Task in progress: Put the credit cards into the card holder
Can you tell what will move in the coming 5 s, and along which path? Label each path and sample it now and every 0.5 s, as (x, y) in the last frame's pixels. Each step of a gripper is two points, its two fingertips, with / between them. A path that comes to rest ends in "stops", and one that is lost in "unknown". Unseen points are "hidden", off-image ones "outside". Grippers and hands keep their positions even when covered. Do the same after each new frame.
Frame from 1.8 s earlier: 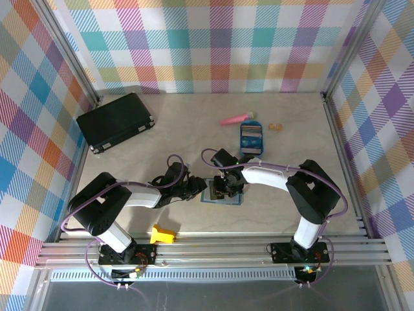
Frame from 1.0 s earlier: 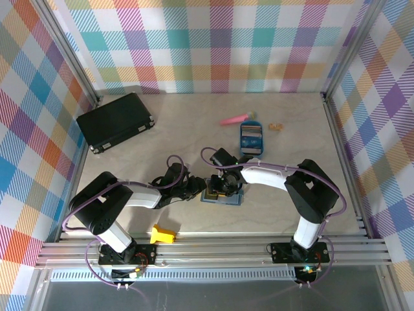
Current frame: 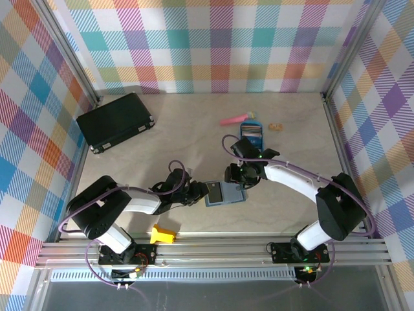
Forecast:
robot's right gripper: (229, 180)/(240, 180) (235, 182)/(245, 182) (232, 183)/(243, 182) (226, 181)/(237, 179) (225, 184)/(236, 182) (225, 185)/(237, 183) (221, 184)/(232, 184) (217, 184)/(228, 185) (216, 186)/(225, 187) (212, 185)/(221, 188) (209, 186)/(218, 188)

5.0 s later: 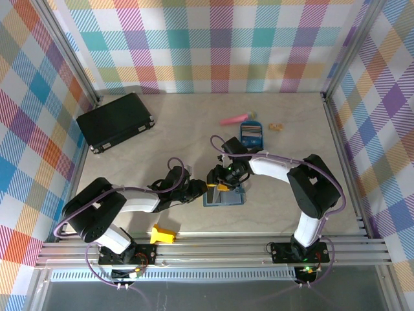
robot's left gripper: (203, 190)/(207, 188) (204, 192)/(204, 192) (212, 197)/(212, 197) (214, 197)/(214, 197) (213, 197)/(213, 197) (198, 187)/(199, 187) (180, 173)/(193, 174) (190, 149)/(207, 163) (186, 143)/(201, 158) (190, 149)/(203, 164) (191, 152)/(203, 166)
robot's right gripper: (209, 186)/(218, 188) (207, 187)/(216, 189) (207, 187)/(216, 190) (208, 186)/(217, 189) (217, 181)/(227, 182) (227, 168)/(237, 170) (243, 158)/(255, 150) (257, 150)/(268, 136) (254, 143)/(258, 127) (253, 143)/(254, 126) (250, 147)/(249, 131)

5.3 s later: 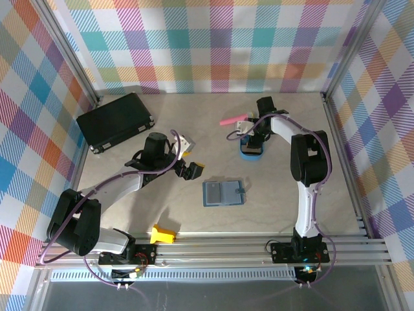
blue credit card: hidden hidden hidden hidden hidden (254, 126) (244, 127) (237, 125) (234, 121) (228, 121) (227, 121)
pink toy microphone: (238, 119) (238, 119) (238, 119) (237, 117) (235, 113) (233, 110) stops
robot's left gripper: (191, 152)/(203, 167) (191, 152)/(203, 167) (191, 152)/(203, 167) (191, 152)/(203, 167) (191, 152)/(203, 167) (190, 146)/(204, 162) (180, 126)/(193, 125) (195, 131)/(202, 120) (205, 123)/(210, 114) (221, 124)/(222, 120) (224, 121)/(224, 121)
robot's right gripper: (250, 144)/(250, 130) (251, 139)/(252, 127) (252, 134)/(253, 126) (252, 129)/(252, 128) (254, 135)/(254, 135) (256, 124)/(256, 124) (253, 121)/(253, 121) (243, 119)/(243, 119) (241, 116)/(241, 116) (233, 118)/(233, 118) (239, 118)/(240, 123)

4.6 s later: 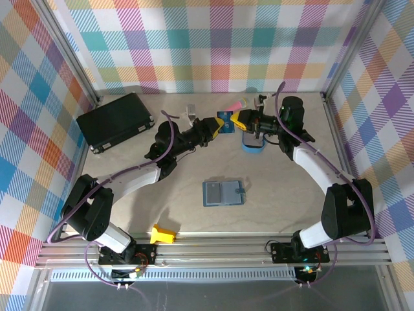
blue credit card: (226, 122) (227, 121) (228, 121) (229, 124) (231, 162) (232, 179) (231, 184) (228, 190) stops
robot's left gripper: (223, 123)/(223, 122) (225, 120)/(225, 120) (226, 121)/(226, 121) (225, 126)/(227, 119) (198, 161)/(206, 150) (195, 180)/(205, 171) (195, 186)/(206, 178) (199, 192)/(211, 185) (202, 193)/(213, 186) (204, 192)/(215, 185) (206, 192)/(217, 186)
robot's right gripper: (232, 118)/(232, 118) (241, 122)/(242, 127) (238, 124)/(238, 127) (235, 127)/(235, 127) (238, 165)/(238, 165) (238, 183)/(238, 183) (236, 189)/(236, 189) (234, 193)/(234, 193) stops

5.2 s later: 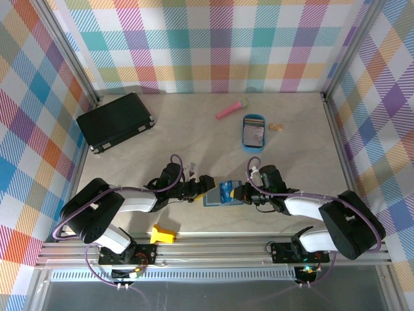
robot's right gripper: (232, 195)/(232, 195) (231, 194)/(231, 194) (230, 194)/(230, 194) (230, 194)/(230, 194) (230, 194)/(230, 194) (230, 195)/(230, 195) (228, 196)/(228, 196) (225, 197)/(226, 197) (223, 194)/(229, 196) (228, 187)/(234, 189) (224, 191)/(231, 192)

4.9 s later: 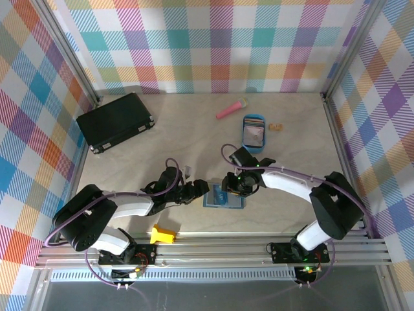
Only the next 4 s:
blue credit card: (221, 194) (221, 194) (220, 194) (219, 195) (217, 195) (214, 195) (210, 195) stops
robot's left gripper: (201, 193)/(210, 189) (202, 194)/(208, 190) (202, 193)/(208, 190) (203, 194)/(208, 191) (204, 193)/(208, 191) (204, 194)/(207, 192) (204, 194)/(207, 192) (204, 194)/(207, 192) (195, 188)/(200, 186)
robot's right gripper: (225, 190)/(232, 191) (222, 191)/(229, 192) (222, 193)/(229, 193) (220, 193)/(227, 194) (219, 194)/(224, 194) (215, 193)/(221, 194) (213, 194)/(218, 194) (213, 195)/(217, 196) (223, 186)/(231, 187)

